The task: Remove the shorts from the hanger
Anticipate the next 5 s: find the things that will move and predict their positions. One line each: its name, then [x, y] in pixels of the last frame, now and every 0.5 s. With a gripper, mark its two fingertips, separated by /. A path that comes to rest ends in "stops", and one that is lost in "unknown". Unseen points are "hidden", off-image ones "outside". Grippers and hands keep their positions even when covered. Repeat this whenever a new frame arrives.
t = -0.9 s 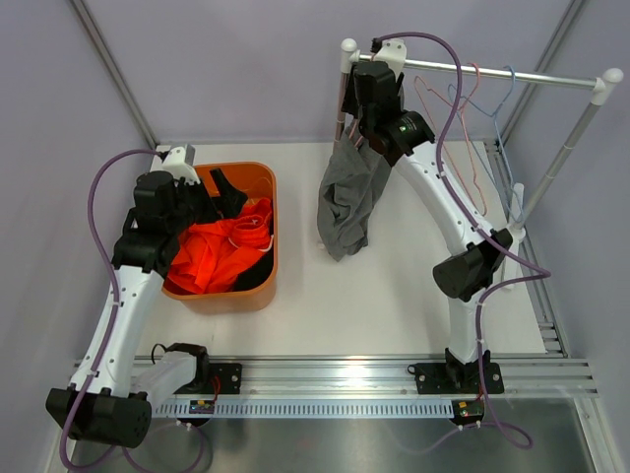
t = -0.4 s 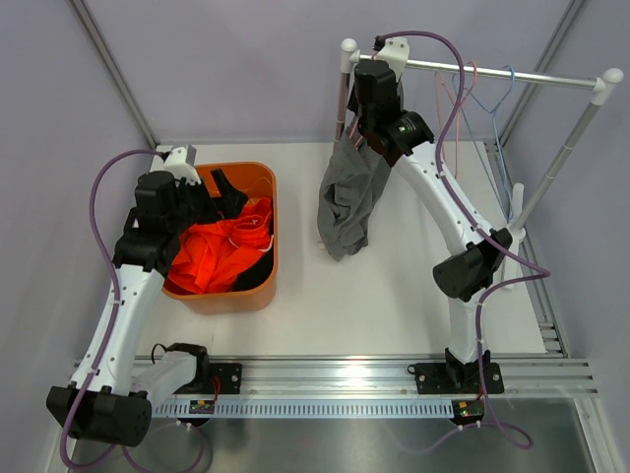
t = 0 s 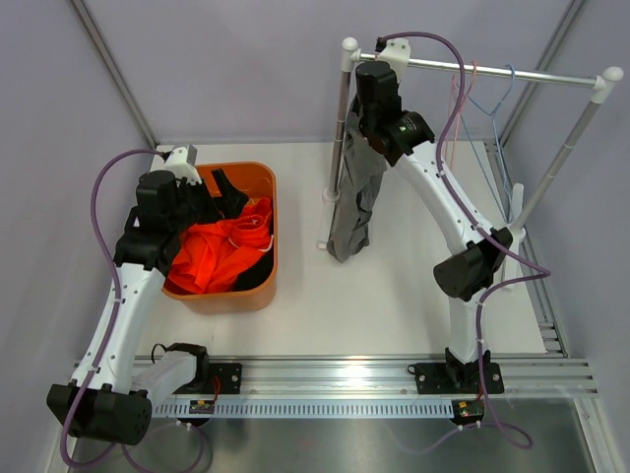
gray shorts: [358, 175] [360, 173] [376, 163] [391, 215] [403, 274] [399, 285] [396, 296] [396, 291] [390, 283] [388, 282] [392, 322]
pink wire hanger: [365, 122] [369, 122] [391, 121] [403, 165] [407, 224] [396, 236] [387, 246] [388, 242] [393, 230] [399, 220] [405, 200]
robot's left gripper: [215, 200]/[246, 196] [215, 200]/[246, 196] [217, 200]/[248, 196] [248, 203]/[278, 209] [307, 204]/[342, 217] [327, 199]/[361, 212] [325, 199]/[360, 212] [331, 210]/[351, 217] [338, 184]/[338, 185] [344, 190]/[344, 190] [391, 262]/[391, 263]
robot's right gripper: [367, 94]/[375, 95] [377, 98]/[378, 98] [398, 84]/[399, 84] [405, 140]/[406, 140] [402, 202]/[403, 202] [384, 220]/[385, 220] [379, 220]/[380, 220] [383, 215]/[384, 215] [388, 214]/[389, 214] [399, 214]/[400, 214] [403, 178]/[404, 178]

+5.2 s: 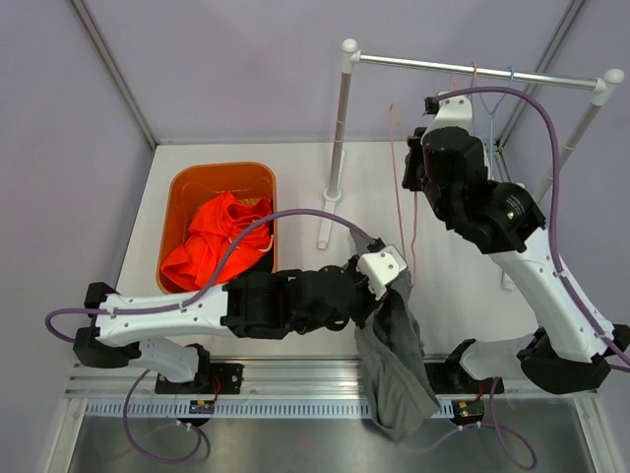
gray shorts: [392, 347] [308, 236] [219, 141] [230, 196] [228, 230] stops
pink wire hanger: [406, 187] [420, 171] [421, 182] [421, 187] [424, 191] [425, 193] [420, 181] [406, 143] [399, 129] [391, 130] [400, 129]
robot's left gripper: [390, 288]/[390, 288] [284, 117]/[284, 117] [158, 58]/[159, 58] [205, 123]/[205, 123] [181, 220]/[181, 220] [174, 220]/[195, 194] [161, 178]/[190, 160] [200, 182]/[232, 176] [205, 189]/[237, 184] stops
robot's right gripper: [410, 158]/[411, 158] [428, 143]/[429, 143] [427, 152]/[428, 152] [428, 157]/[429, 157] [431, 160]/[432, 160] [431, 164]/[432, 164] [421, 156]/[422, 156] [405, 117]/[406, 117] [401, 104]/[401, 104] [392, 108]/[393, 108] [381, 113]/[398, 115]

